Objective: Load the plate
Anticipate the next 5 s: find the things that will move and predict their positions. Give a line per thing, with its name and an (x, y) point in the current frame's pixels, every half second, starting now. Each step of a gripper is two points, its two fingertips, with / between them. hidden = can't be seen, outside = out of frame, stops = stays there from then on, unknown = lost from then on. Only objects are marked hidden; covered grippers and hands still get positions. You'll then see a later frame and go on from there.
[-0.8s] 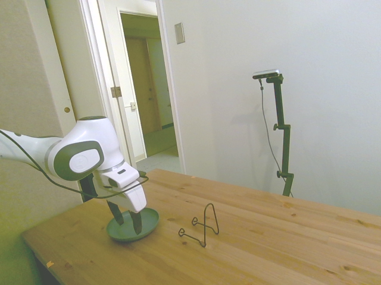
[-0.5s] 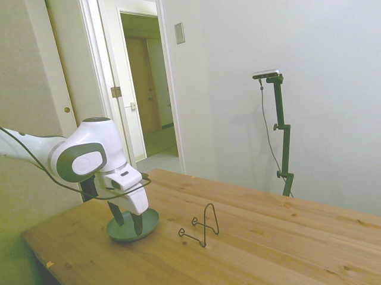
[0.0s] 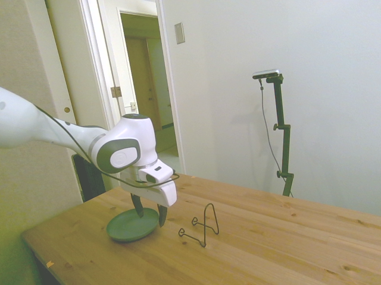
green plate: (133, 224) (133, 224) (133, 224) (133, 224) (132, 224) (130, 225) (131, 225) (150, 211) (171, 195) (193, 195) (199, 195)
gripper: (161, 223)/(143, 215) (164, 228)/(145, 218) (161, 231)/(141, 222) (159, 232)/(139, 223) (155, 230)/(143, 225) (151, 229)/(147, 228) (153, 224)/(153, 224) (160, 203)/(160, 203) (183, 182)/(183, 182) (198, 178)/(198, 178) (202, 176)/(202, 176)

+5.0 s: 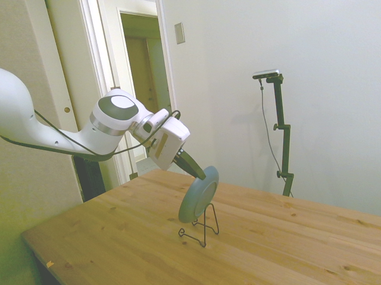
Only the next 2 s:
green plate: (199, 195) (200, 197) (201, 200) (200, 206) (198, 210)
gripper: (202, 176)/(202, 176) (201, 175)/(201, 175) (203, 180)/(203, 180) (201, 185)/(201, 185) (200, 185)/(200, 187)

